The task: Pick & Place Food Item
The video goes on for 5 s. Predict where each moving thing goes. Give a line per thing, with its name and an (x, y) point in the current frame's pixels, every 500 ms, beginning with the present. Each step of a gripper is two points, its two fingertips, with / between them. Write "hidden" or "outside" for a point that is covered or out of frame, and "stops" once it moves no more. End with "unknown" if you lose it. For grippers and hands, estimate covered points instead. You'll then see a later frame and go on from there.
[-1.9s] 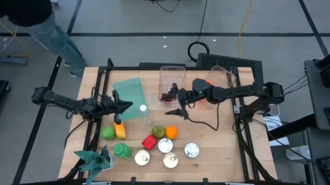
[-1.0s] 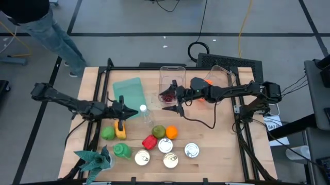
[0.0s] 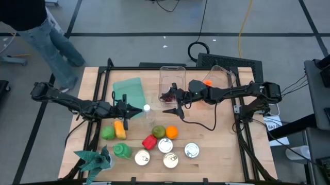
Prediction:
robot's left gripper: (142, 110)/(142, 111) (136, 115)/(135, 116) (141, 128)/(141, 129) (150, 139)/(150, 141) (171, 147)/(171, 148) (184, 149)/(184, 150) (186, 146)/(186, 148) (185, 146)/(185, 147) (185, 146)/(185, 147) (183, 150)/(183, 151) (184, 153)/(184, 154)
robot's right gripper: (163, 111)/(161, 98) (171, 123)/(166, 113) (184, 143)/(177, 134) (193, 158)/(185, 147) (200, 157)/(195, 146) (200, 155)/(198, 148) (199, 154)/(198, 152) (195, 152)/(194, 151) (194, 153)/(194, 153) (193, 152)/(193, 152) (192, 154)/(192, 154)

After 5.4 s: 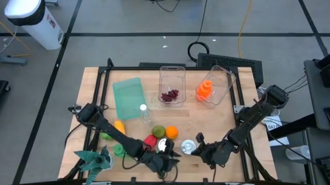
short silver can: (188, 147) (193, 152) (195, 161) (196, 172) (196, 174) (192, 174) (182, 163) (181, 157) (185, 155) (189, 153) (190, 150)
can with gold lid: hidden hidden hidden hidden hidden (171, 160) (167, 159) (163, 159) stops
robot's left gripper: (182, 156)/(180, 162) (184, 143)/(181, 156) (188, 137)/(188, 151) (187, 149)/(184, 164) (182, 163)/(181, 168) (186, 154)/(186, 155) (184, 152)/(183, 153) (180, 155)/(180, 156) (180, 156)/(180, 157) (183, 152)/(183, 153) (183, 153)/(182, 154)
robot's right gripper: (192, 154)/(192, 154) (194, 153)/(194, 153) (194, 146)/(194, 146) (203, 153)/(203, 153) (203, 170)/(203, 170) (198, 174)/(198, 174) (190, 151)/(190, 151) (192, 149)/(192, 149) (196, 157)/(194, 153) (195, 159)/(193, 156) (195, 149)/(195, 149)

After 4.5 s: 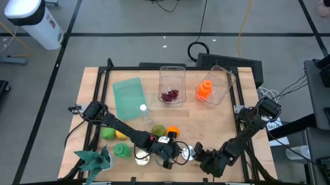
short silver can: (189, 153) (190, 150) (190, 146) (190, 142) (187, 140) (184, 143) (173, 138) (153, 119) (137, 104) hidden hidden
can with gold lid: (163, 159) (163, 159) (163, 159) (164, 159) (165, 158) (168, 155) stops
robot's left gripper: (183, 152)/(183, 153) (183, 153)/(182, 154) (182, 153)/(181, 157) (187, 143)/(184, 154) (188, 138)/(185, 151) (189, 133)/(188, 144) (188, 141)/(188, 145) (172, 142)/(172, 147) (133, 85)/(138, 89) (127, 74)/(131, 78) (123, 81)/(125, 84)
robot's right gripper: (195, 159)/(193, 156) (195, 149)/(195, 149) (195, 150)/(195, 150) (192, 147)/(192, 147) (190, 145)/(190, 145) (187, 145)/(187, 145) (187, 146)/(187, 146) (198, 152)/(196, 145) (204, 155)/(200, 149) (203, 153)/(200, 147) (194, 139)/(192, 133)

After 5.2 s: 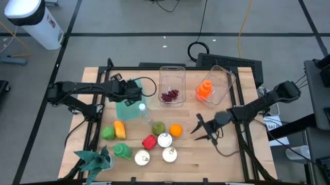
short silver can: hidden hidden (135, 84) (135, 84) (134, 85) (133, 85) (132, 89) (129, 96) (126, 103) (125, 106) (124, 106)
clear plastic bottle: (146, 116) (146, 116) (146, 116) (146, 116) (146, 116) (146, 116) (146, 116) (146, 117) (146, 117) (147, 121) (148, 128)
robot's left gripper: (124, 85)/(126, 89) (120, 89)/(121, 93) (123, 90)/(124, 94) (124, 94)/(125, 97) (124, 95)/(125, 100) (122, 96)/(123, 102) (122, 97)/(124, 103) (123, 100)/(126, 106) (125, 106)/(128, 112) (123, 108)/(126, 114) (124, 103)/(126, 109)
robot's right gripper: (194, 140)/(191, 134) (193, 121)/(190, 116) (191, 108)/(189, 103) (191, 108)/(189, 103) (191, 108)/(189, 103) (191, 108)/(189, 103) (191, 108)/(189, 103) (191, 108)/(189, 103) (191, 109)/(189, 104) stops

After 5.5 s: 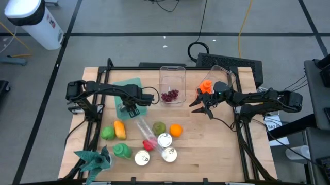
short silver can: (124, 105) (123, 106) (123, 106) (123, 105) (123, 104) hidden hidden hidden (121, 94) (122, 95) (123, 96)
clear plastic bottle: (150, 136) (159, 138) (167, 140) stops
orange fruit: (176, 130) (178, 124) (180, 118) (180, 115) (181, 112) stops
dark green round fruit: (159, 128) (161, 125) (162, 122) stops
robot's left gripper: (124, 101)/(127, 107) (125, 103)/(127, 106) (130, 108)/(130, 109) (126, 104)/(127, 105) (120, 102)/(124, 111) (119, 102)/(123, 112) (121, 105)/(123, 108) (117, 91)/(120, 94) (116, 90)/(118, 94) (120, 94)/(124, 102) (124, 95)/(128, 103)

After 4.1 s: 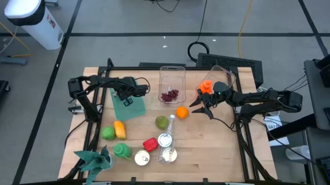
robot's left gripper: (116, 91)/(118, 95) (122, 94)/(126, 103) (124, 96)/(127, 103) (126, 99)/(126, 100) (138, 93)/(138, 93) (149, 96)/(149, 96) (147, 95)/(147, 95) (133, 91)/(133, 91) (137, 100)/(137, 101) (144, 110)/(144, 110) (144, 110)/(144, 111)
robot's right gripper: (191, 111)/(189, 107) (191, 112)/(189, 107) (191, 112)/(189, 107) (191, 112)/(189, 107) (191, 112)/(189, 107) (191, 111)/(189, 106) (190, 108)/(189, 103) (189, 106)/(188, 101) (186, 111)/(185, 108) (185, 122)/(185, 121) (182, 116)/(182, 111)

